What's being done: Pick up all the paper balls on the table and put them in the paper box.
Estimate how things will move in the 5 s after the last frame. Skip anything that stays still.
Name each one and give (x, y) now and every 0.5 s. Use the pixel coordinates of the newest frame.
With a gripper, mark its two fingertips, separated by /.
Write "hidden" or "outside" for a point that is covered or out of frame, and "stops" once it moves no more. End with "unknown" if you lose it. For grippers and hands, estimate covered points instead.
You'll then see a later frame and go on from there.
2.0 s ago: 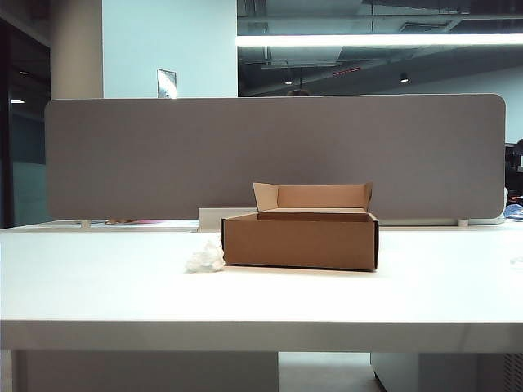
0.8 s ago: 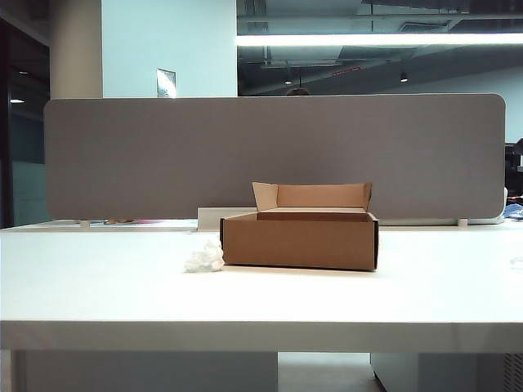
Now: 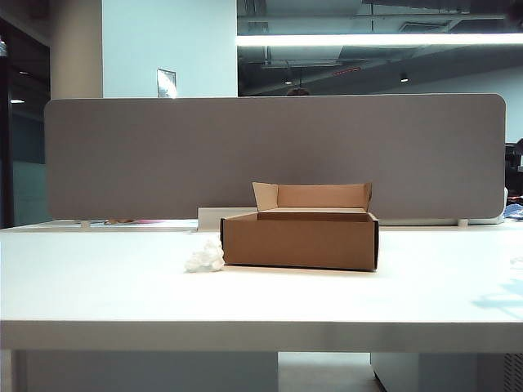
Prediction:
white crumpled paper ball: (520, 258) (520, 258) (520, 258) (520, 258) (517, 257) (443, 227) (353, 211) (327, 211) (348, 201) (346, 198) (322, 188)
robot's left gripper: (1, 51)/(2, 50) (64, 95)/(65, 94) (156, 141)/(160, 140) (162, 170)/(179, 165) (161, 170)/(178, 165) (161, 170)/(178, 165) (161, 170)/(178, 165) (161, 183)/(202, 170) (191, 223)/(231, 211) (195, 226)/(235, 219) (192, 241)/(233, 235)
robot's right gripper: outside (500, 149)/(502, 149) (521, 204)/outside outside outside (443, 241)/(447, 243) (324, 191)/(330, 193) (305, 180)/(346, 196) (326, 179)/(359, 185) (336, 181)/(337, 181) (309, 170)/(348, 183)

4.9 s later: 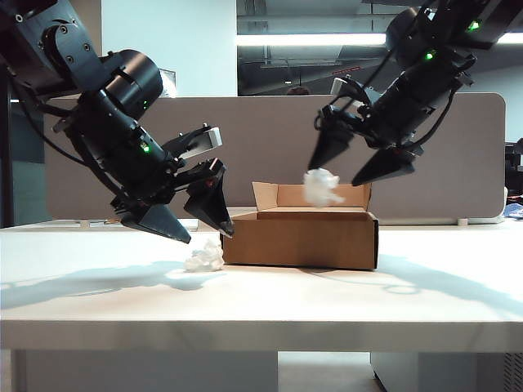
white crumpled paper ball: (205, 257) (205, 257) (204, 253) (199, 230) (245, 160) (271, 189) hidden hidden hidden hidden hidden
white crumpled paper ball: (322, 188) (324, 187) (327, 186) (321, 185) (320, 180) (324, 177) (323, 173) (315, 171) hidden hidden hidden
robot's left gripper: (192, 240)/(233, 234) (189, 241)/(230, 236) (193, 263)/(229, 262) (204, 244)/(206, 244) (250, 167)/(252, 167) (271, 199)/(285, 196) (271, 203)/(310, 191) (298, 187)/(340, 175) (320, 174)/(321, 174) (250, 180)/(252, 180) (212, 175)/(226, 176)
robot's right gripper: (308, 171)/(349, 184) (311, 169)/(353, 181) (310, 168)/(354, 182) (310, 168)/(354, 182) (309, 161)/(351, 175) (310, 158)/(353, 171) (311, 155)/(354, 167) (305, 150)/(346, 166) (305, 155)/(347, 171) (339, 146)/(358, 154) (346, 160)/(347, 161)

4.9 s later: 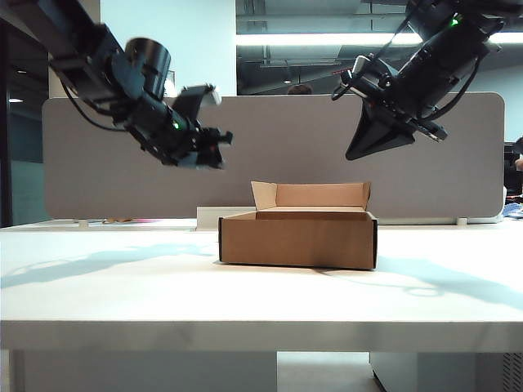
white crumpled paper ball: hidden hidden hidden hidden (224, 235) (223, 235) (222, 235) (222, 235) (222, 235) (215, 235) (205, 234)
robot's left gripper: (210, 167)/(224, 167) (220, 184)/(234, 186) (218, 202)/(244, 203) (213, 227)/(244, 230) (220, 230)/(235, 231) (223, 221)/(224, 221) (224, 169)/(233, 169) (207, 206)/(243, 210) (208, 223)/(243, 227) (209, 224)/(240, 228) (207, 222)/(238, 219)
robot's right gripper: (345, 158)/(347, 159) (349, 167)/(350, 168) (350, 170)/(352, 171) (354, 176)/(356, 177) (355, 178)/(356, 178) (355, 178)/(356, 179) (355, 179)/(357, 180) (359, 185)/(361, 186) stops

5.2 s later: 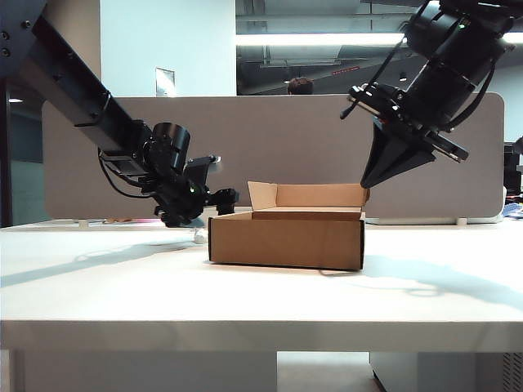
white crumpled paper ball: (203, 234) (203, 234) (203, 233) (211, 182) (257, 166) hidden hidden hidden hidden hidden hidden
robot's left gripper: (205, 224)/(236, 222) (187, 237)/(219, 235) (200, 238)/(204, 238) (205, 197)/(206, 197) (274, 151)/(275, 151) (274, 183)/(305, 180) (268, 167)/(280, 165) (245, 114)/(250, 113) (173, 70)/(175, 69) (139, 89)/(140, 89) (91, 79)/(92, 79)
robot's right gripper: (360, 187)/(362, 188) (360, 188)/(362, 189) (361, 189)/(363, 190) (361, 189)/(363, 190) (372, 182)/(374, 183) (404, 149)/(406, 149) (426, 132)/(428, 133) (518, 87)/(520, 88) outside outside outside

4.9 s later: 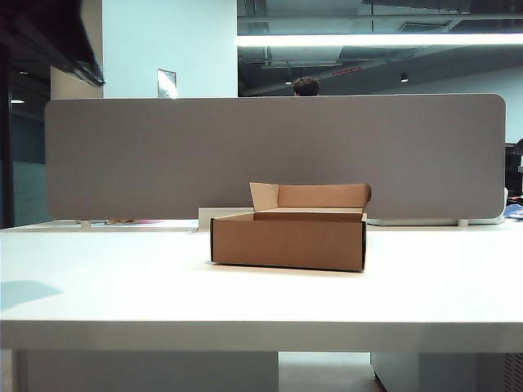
robot's left gripper: (97, 84)/(98, 84) (53, 64)/(55, 63) (48, 70)/(50, 69) (50, 67)/(51, 66) (56, 56)/(58, 56) (55, 61)/(56, 61) outside outside outside outside outside

